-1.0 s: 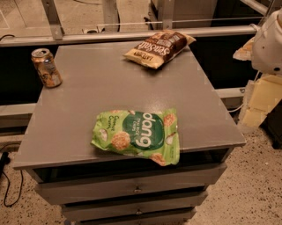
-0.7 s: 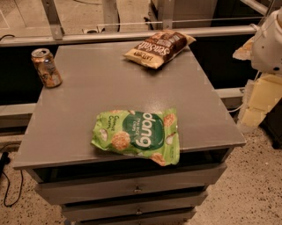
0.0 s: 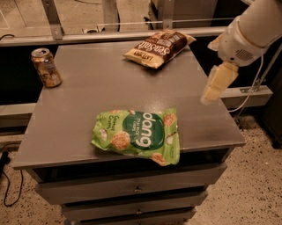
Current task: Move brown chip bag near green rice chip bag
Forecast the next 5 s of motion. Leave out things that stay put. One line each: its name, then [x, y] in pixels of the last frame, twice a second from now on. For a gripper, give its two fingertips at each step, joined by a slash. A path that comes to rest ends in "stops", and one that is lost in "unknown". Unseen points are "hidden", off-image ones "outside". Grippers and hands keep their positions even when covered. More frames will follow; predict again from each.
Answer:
brown chip bag: [159, 48] [159, 48] [159, 48] [159, 48] [159, 48] [159, 48] [158, 48] [157, 46] [156, 45] [153, 43] [150, 40]
robot gripper: [205, 102]/[209, 46] [183, 91]/[193, 45] [165, 82]/[180, 42] [159, 75]/[174, 39] [153, 70]/[169, 37] [148, 67]/[164, 35] [146, 64]/[161, 35] [145, 63]/[159, 35] [144, 61]/[157, 36] [146, 51]/[155, 36] [148, 42]/[153, 35]

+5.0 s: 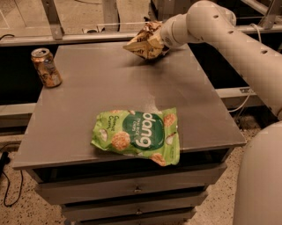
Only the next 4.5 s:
brown chip bag: [150, 40] [150, 41] [152, 48] [154, 59] [156, 69] [157, 81] [157, 86] stops
robot gripper: [148, 42]/[153, 35] [150, 42]/[155, 35] [152, 48]/[158, 40] [155, 56]/[160, 47] [158, 64]/[163, 54] [160, 77]/[165, 68] [158, 89]/[165, 73] [159, 95]/[169, 65] [168, 88]/[182, 34] [180, 59]/[193, 9]

